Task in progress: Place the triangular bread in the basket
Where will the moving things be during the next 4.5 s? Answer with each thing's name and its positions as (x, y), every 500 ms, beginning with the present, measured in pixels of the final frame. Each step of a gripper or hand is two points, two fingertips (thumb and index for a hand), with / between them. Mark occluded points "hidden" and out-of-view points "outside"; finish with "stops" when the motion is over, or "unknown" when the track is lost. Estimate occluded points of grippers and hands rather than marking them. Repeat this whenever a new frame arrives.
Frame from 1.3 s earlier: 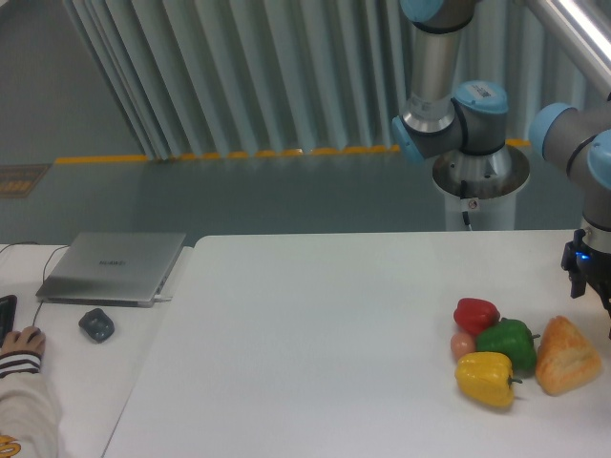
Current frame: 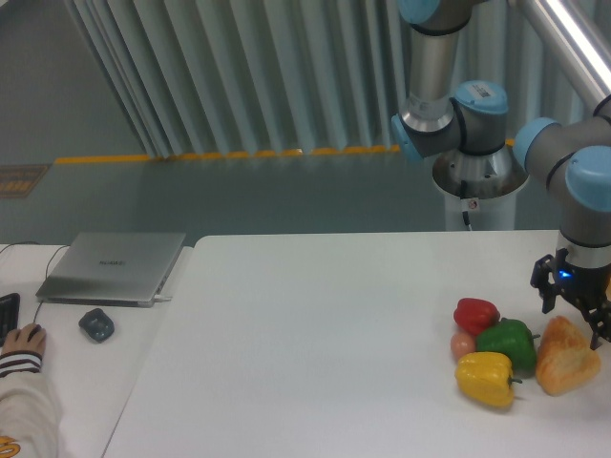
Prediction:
triangular golden bread: (567, 358) (567, 358) (568, 358) (581, 352) hidden hidden hidden hidden hidden hidden
human hand with striped cuff: (11, 332)/(29, 324) (13, 335)/(30, 329) (17, 338)/(32, 334) (22, 339)/(36, 337) (23, 340)/(37, 339) (23, 341)/(37, 339) (23, 342)/(37, 340) stops
gripper: (594, 341)/(548, 309) (595, 349)/(552, 315) (582, 349)/(555, 326) (582, 336)/(582, 336) outside outside outside outside outside outside

